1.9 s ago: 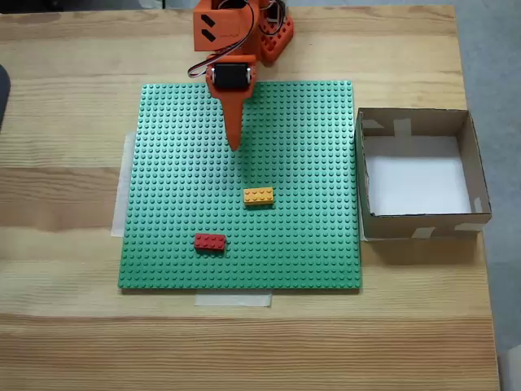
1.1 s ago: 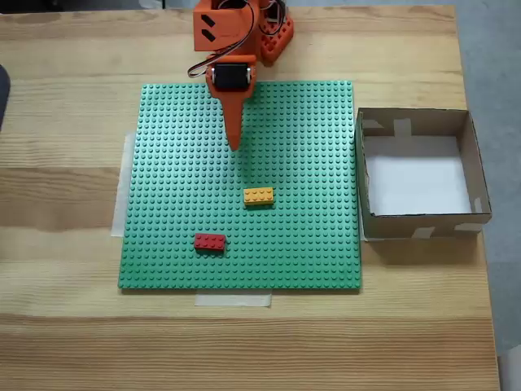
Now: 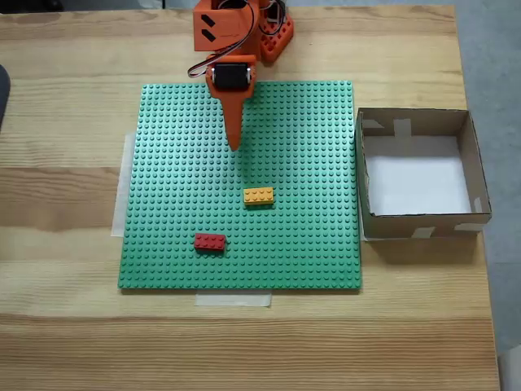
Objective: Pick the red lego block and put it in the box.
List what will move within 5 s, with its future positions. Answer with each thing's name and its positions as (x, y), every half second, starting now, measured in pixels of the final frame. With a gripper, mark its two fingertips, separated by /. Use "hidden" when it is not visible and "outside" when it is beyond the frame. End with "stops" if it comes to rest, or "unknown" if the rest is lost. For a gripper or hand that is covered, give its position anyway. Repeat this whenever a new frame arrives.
gripper: (235, 154)/(235, 154) (235, 154)/(235, 154) (235, 154)/(235, 154) (235, 154)/(235, 154) (235, 154)/(235, 154) (235, 154)/(235, 154) (235, 154)/(235, 154) (232, 154)/(232, 154) (231, 154)/(231, 154) (220, 149)/(220, 149) (205, 126)/(205, 126)

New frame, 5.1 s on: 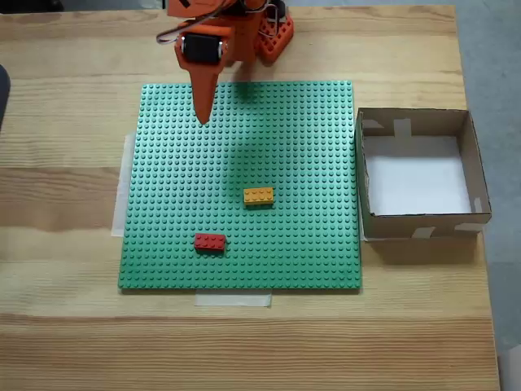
gripper: (203, 126)/(203, 126) (174, 156)/(171, 160) (160, 177)/(149, 206) (152, 190)/(133, 223) (181, 201)/(172, 238) (195, 211)/(187, 248) (195, 223)/(186, 258) (206, 232)/(197, 267) (210, 233)/(202, 266) (211, 239)/(203, 270) (214, 236)/(208, 254)

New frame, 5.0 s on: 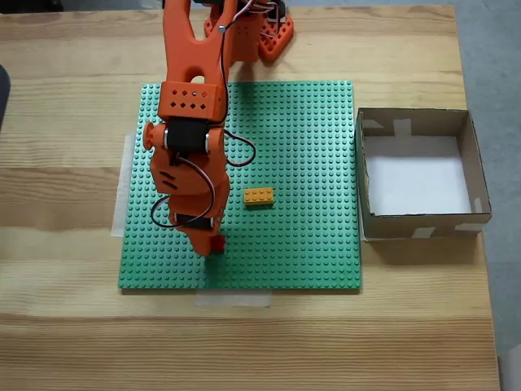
red lego block: (210, 242) (211, 232) (215, 223) (261, 192) (355, 145) (410, 130) (420, 148) (416, 176) (424, 182) (424, 175) (432, 185)
gripper: (214, 236)/(208, 254) (214, 237)/(211, 248) (210, 229)/(208, 240) (254, 194)/(255, 203) (366, 141)/(373, 147) (424, 123)/(434, 127) (417, 149)/(427, 154) (416, 181)/(426, 185) (423, 190)/(433, 194) (424, 180)/(434, 185) (418, 173)/(438, 188)

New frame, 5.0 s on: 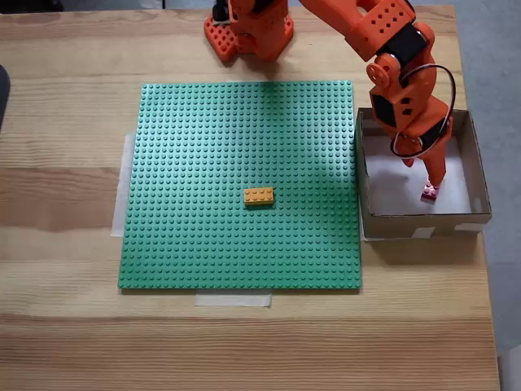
gripper: (418, 173)/(438, 188) (440, 169)/(468, 183) (342, 165)/(364, 178) (241, 180)/(240, 187) (228, 175)/(222, 181) (236, 168)/(233, 173) (235, 163)/(232, 168) (236, 156)/(235, 160) (236, 154)/(236, 154) stops

